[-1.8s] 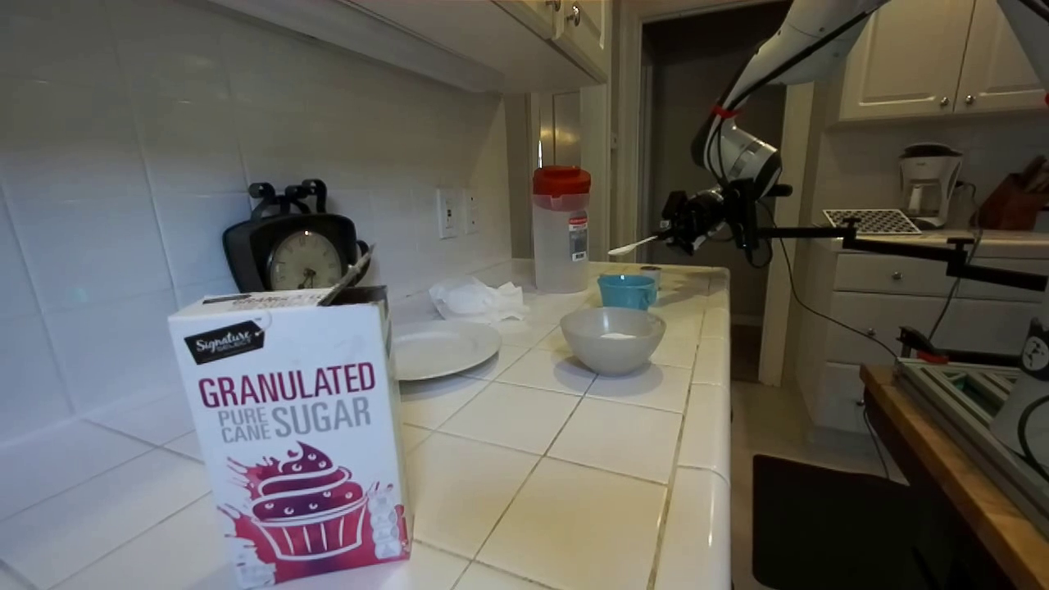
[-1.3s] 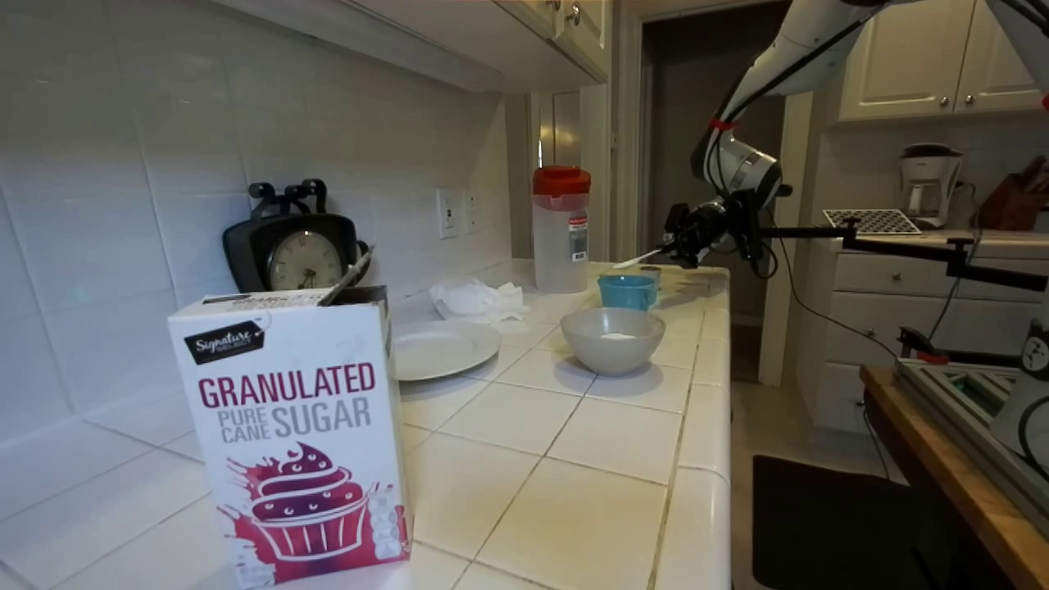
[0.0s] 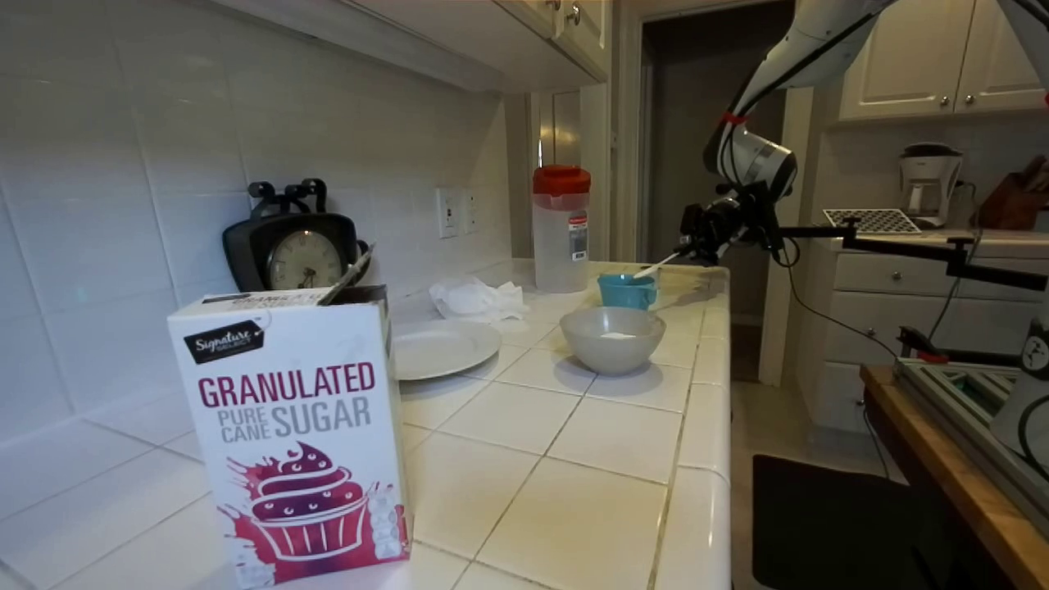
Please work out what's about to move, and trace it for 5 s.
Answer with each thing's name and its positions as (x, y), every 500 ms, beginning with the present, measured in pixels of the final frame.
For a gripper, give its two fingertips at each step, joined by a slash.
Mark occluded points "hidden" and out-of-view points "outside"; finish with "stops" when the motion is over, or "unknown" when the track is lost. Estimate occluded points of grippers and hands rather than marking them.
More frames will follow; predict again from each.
white plastic spoon: (654, 267) (657, 265) (652, 257) (652, 254) (651, 251) (651, 247) (652, 246) (652, 243) (648, 236) stops
gripper: (681, 257)/(680, 256) (681, 253)/(681, 252) (675, 243)/(675, 242) (683, 245)/(682, 244) (686, 232)/(685, 231) (668, 226)/(668, 225) (669, 224)/(668, 223) (668, 221)/(667, 221) (662, 211)/(662, 210) stops

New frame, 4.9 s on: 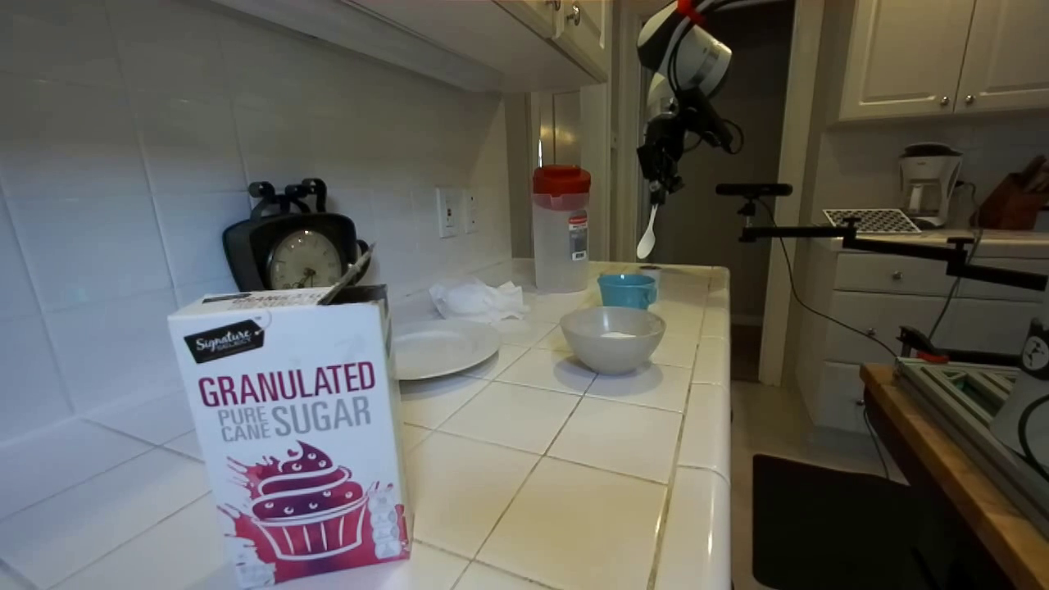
white plastic spoon: (649, 233) (650, 228) (648, 226) (644, 225) (634, 223) (629, 224) (628, 225) (629, 225) (620, 224) (609, 223) (600, 225)
gripper: (659, 206)/(658, 206) (659, 201)/(658, 200) (659, 196)/(658, 196) (653, 198)/(652, 197) (643, 196)/(642, 195) (638, 196)/(637, 196) (639, 198)/(639, 197) (640, 199)/(639, 199) (626, 193)/(625, 192) (618, 195)/(618, 194) (608, 196)/(608, 195)

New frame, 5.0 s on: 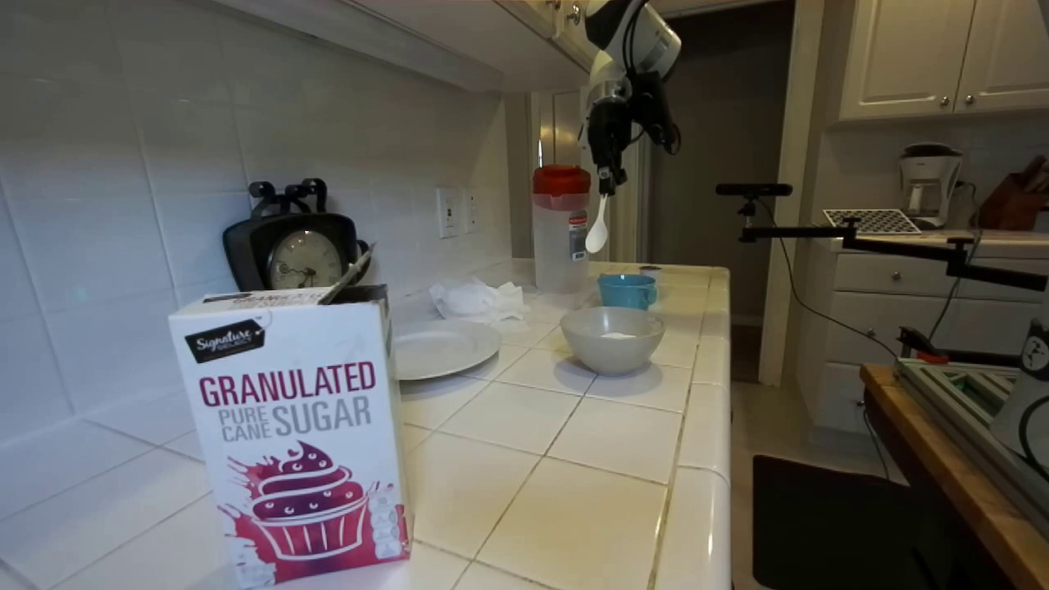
white plastic spoon: (600, 225) (592, 228) (593, 234) (605, 247) (624, 269) (620, 281) (602, 283) (595, 293) (594, 305) stops
gripper: (608, 196)/(608, 195) (601, 197)/(600, 196) (598, 203)/(598, 202) (609, 214)/(609, 212) (628, 237)/(628, 236) (624, 249)/(624, 248) (608, 248)/(608, 247) (599, 258)/(599, 257) (598, 268)/(598, 267) (600, 277)/(599, 276) (602, 285)/(598, 269)

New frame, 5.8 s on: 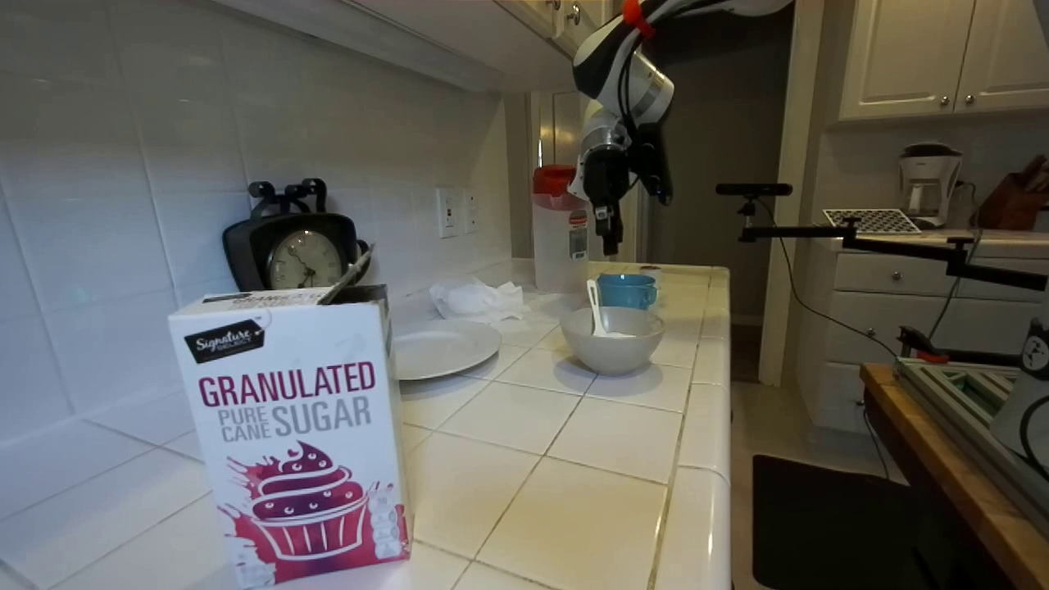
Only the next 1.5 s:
gripper: (612, 255)/(606, 236) (616, 232)/(610, 217) (653, 230)/(650, 223) (718, 211)/(713, 205)

